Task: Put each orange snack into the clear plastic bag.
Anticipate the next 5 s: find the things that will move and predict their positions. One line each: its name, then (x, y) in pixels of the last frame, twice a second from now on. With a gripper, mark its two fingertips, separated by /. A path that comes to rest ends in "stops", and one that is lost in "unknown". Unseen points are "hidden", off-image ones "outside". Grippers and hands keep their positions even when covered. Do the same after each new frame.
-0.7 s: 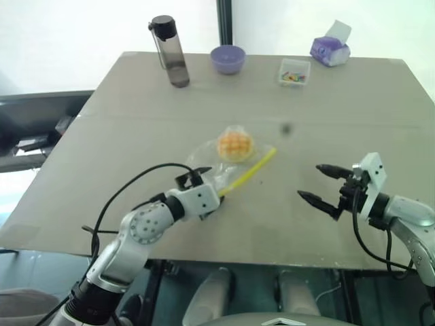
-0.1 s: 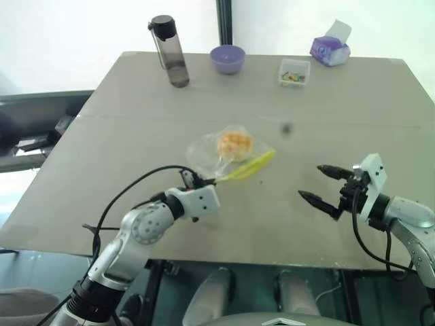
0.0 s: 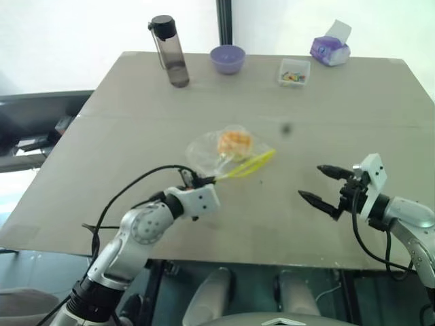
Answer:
clear zip bag with yellow seal: (228, 152) (229, 150) (233, 150) (248, 151) (263, 152) (267, 151) stops
round orange snack: (235, 145) (237, 149) (241, 152) (259, 154) (277, 156) (277, 157) stops
left gripper: (215, 177)/(216, 181) (215, 166)/(217, 169) (216, 158)/(218, 161) (221, 153)/(223, 157) (226, 149)/(228, 153) (228, 142)/(230, 147) (231, 138)/(233, 142) stops
right gripper: (317, 167)/(298, 191) (292, 156)/(277, 183) (281, 148)/(271, 173) (295, 138)/(290, 154) (309, 128)/(310, 135) (312, 130)/(307, 149) (279, 129)/(276, 148) (251, 129)/(249, 149) (243, 131)/(241, 151) stops

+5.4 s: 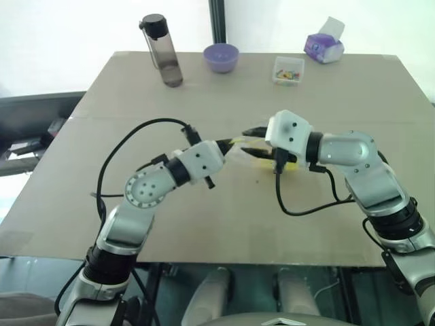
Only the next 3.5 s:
clear zip bag with yellow seal: (269, 150) (269, 151) (269, 153) (267, 154) (266, 154) (266, 138) (267, 138) (271, 153)
round orange snack: (277, 160) (277, 161) (277, 163) (278, 162) (278, 158) (277, 144) (278, 139) (281, 145)
left gripper: (233, 139)/(235, 143) (233, 141)/(235, 145) (233, 142)/(235, 146) (231, 145)/(232, 149) (228, 144)/(230, 149) (226, 124)/(227, 128) (221, 135)/(227, 149) (211, 168)/(225, 197)
right gripper: (241, 133)/(240, 148) (243, 135)/(242, 148) (246, 140)/(246, 148) (260, 142)/(260, 147) (295, 143)/(295, 148) (309, 119)/(309, 124) (312, 130)/(308, 142) (318, 178)/(310, 196)

